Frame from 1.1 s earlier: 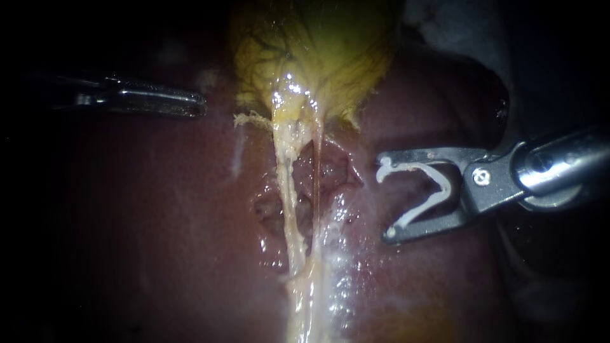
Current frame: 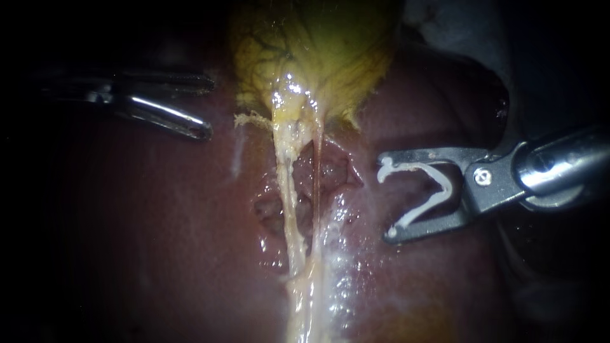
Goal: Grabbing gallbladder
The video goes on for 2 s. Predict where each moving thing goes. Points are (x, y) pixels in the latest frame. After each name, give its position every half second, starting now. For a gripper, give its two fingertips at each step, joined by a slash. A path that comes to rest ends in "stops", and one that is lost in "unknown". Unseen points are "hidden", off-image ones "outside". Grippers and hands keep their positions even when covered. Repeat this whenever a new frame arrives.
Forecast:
left gripper: (213, 84)/(209, 133) (247, 93)/(242, 144) (273, 97)/(265, 145) (283, 116)/(278, 139) (279, 124)/(277, 133)

